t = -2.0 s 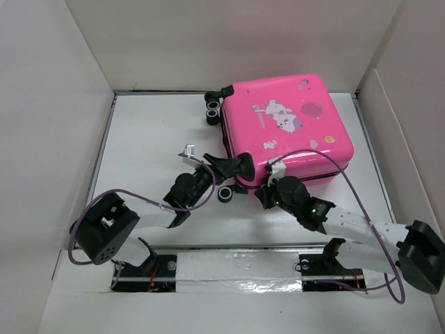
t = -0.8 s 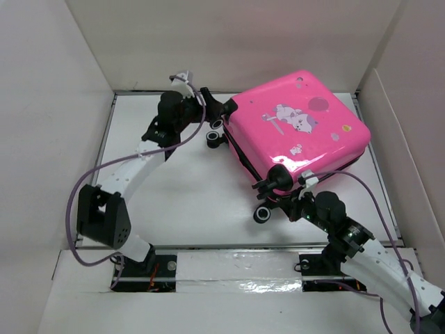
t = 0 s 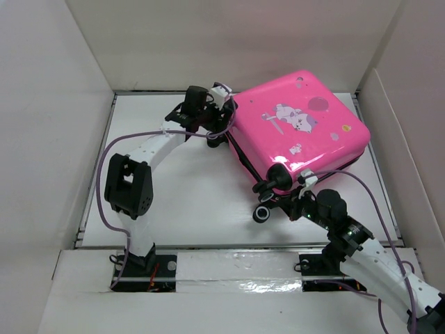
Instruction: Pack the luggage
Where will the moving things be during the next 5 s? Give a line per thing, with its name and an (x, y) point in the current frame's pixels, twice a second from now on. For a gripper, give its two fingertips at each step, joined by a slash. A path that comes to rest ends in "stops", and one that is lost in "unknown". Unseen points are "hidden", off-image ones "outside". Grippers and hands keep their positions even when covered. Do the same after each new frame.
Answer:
pink hard-shell suitcase: (294, 134) (294, 134) (277, 119) (281, 118) (298, 126) (292, 132) stops
robot's left gripper: (210, 115)/(226, 127) (216, 112)/(226, 119) (214, 136)/(225, 139) (228, 148)/(238, 148) (266, 168)/(276, 169) (247, 171)/(257, 171) (241, 165)/(252, 165) (216, 164)/(222, 165) (226, 187)/(230, 188) (239, 185)/(245, 187) (237, 180)/(243, 182)
robot's right gripper: (277, 200)/(277, 200) (278, 199)/(278, 199) (306, 174)/(306, 174) (303, 171)/(303, 171) (261, 175)/(261, 175) (233, 181)/(233, 181) (220, 182)/(224, 180) (230, 200)/(242, 193) (256, 188)/(260, 187) (240, 186)/(261, 178) (235, 176)/(255, 171)

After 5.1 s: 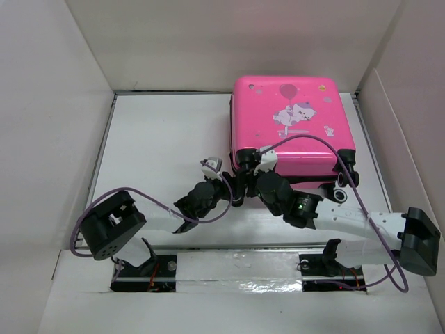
pink hard-shell suitcase: (292, 132) (293, 130) (294, 128) (295, 127) stops
robot's left gripper: (236, 179)/(243, 180) (247, 183)/(252, 185) (243, 179)/(253, 183) (244, 175)/(254, 178) (248, 174)/(251, 174) (231, 180)/(236, 181) (232, 183)/(237, 185) (239, 182)/(244, 184) (244, 177)/(252, 179) (246, 171)/(253, 172) (250, 168)/(251, 168)
robot's right gripper: (234, 175)/(254, 170) (241, 166)/(255, 164) (241, 165)/(254, 163) (242, 165)/(255, 163) (242, 166)/(255, 164) (236, 172)/(256, 167) (239, 171)/(255, 168) (238, 172)/(249, 170) (237, 172)/(244, 172) (237, 168)/(245, 168) (238, 165)/(245, 166)

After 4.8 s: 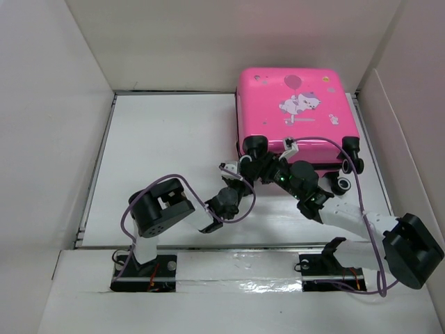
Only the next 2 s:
pink hard-shell suitcase: (298, 123) (293, 125) (280, 130) (271, 131) (270, 131)
robot's left gripper: (249, 168)/(252, 168) (234, 166)/(235, 166) (222, 164)/(224, 165) (182, 149)/(197, 144) (165, 150)/(180, 145)
robot's right gripper: (238, 165)/(246, 166) (237, 172)/(243, 172) (247, 190)/(252, 187) (241, 203)/(243, 200) (277, 165)/(296, 156)

